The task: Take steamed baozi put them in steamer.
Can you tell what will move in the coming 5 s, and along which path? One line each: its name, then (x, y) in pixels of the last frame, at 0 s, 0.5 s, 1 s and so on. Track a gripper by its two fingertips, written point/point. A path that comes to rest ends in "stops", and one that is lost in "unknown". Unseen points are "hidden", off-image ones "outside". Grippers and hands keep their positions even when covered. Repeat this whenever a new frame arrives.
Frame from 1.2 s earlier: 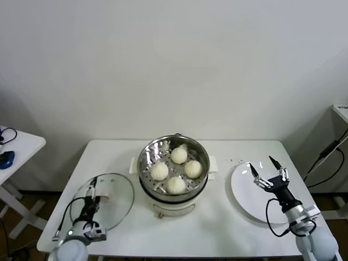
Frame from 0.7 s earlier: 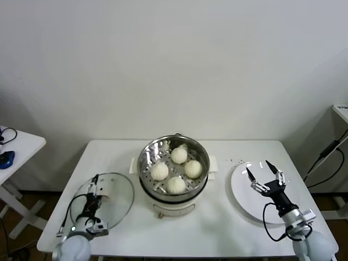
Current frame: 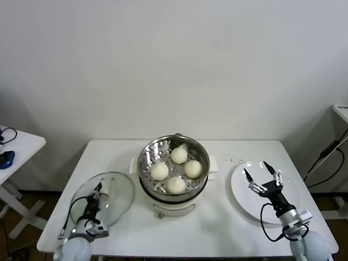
glass lid with white handle: (102, 200) (95, 199) (81, 187) (102, 180) (123, 172) (144, 165) (159, 164) (173, 164) stops
robot's left gripper: (99, 182)/(100, 186) (93, 181)/(94, 183) (76, 168)/(77, 170) (81, 155)/(83, 157) (110, 149)/(111, 151) (135, 144)/(136, 146) (154, 142)/(154, 143) (168, 143)/(168, 145) (171, 142)/(171, 144) stops
robot's right gripper: (267, 162)/(247, 169) (266, 161)/(246, 168) (265, 159)/(245, 165) (262, 159)/(243, 166) (263, 161)/(244, 167) (260, 160)/(241, 167) (261, 161)/(242, 167) (263, 162)/(244, 168) (265, 162)/(246, 168) stops

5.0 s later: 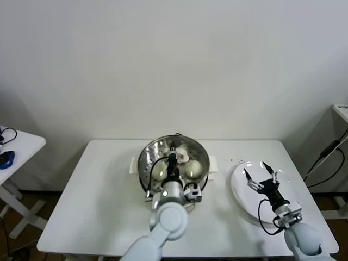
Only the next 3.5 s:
robot's left gripper: (172, 143)/(172, 145) (172, 144)/(172, 145) (171, 141)/(171, 147) (167, 137)/(170, 151) (161, 138)/(167, 155) (150, 145)/(160, 163) (113, 147)/(134, 159) (73, 168)/(99, 170)
robot's right gripper: (266, 163)/(246, 169) (267, 163)/(248, 169) (266, 163)/(247, 168) (264, 163)/(245, 169) (262, 163)/(244, 169) (261, 162)/(243, 168) (261, 165)/(242, 170) (261, 169)/(242, 174)

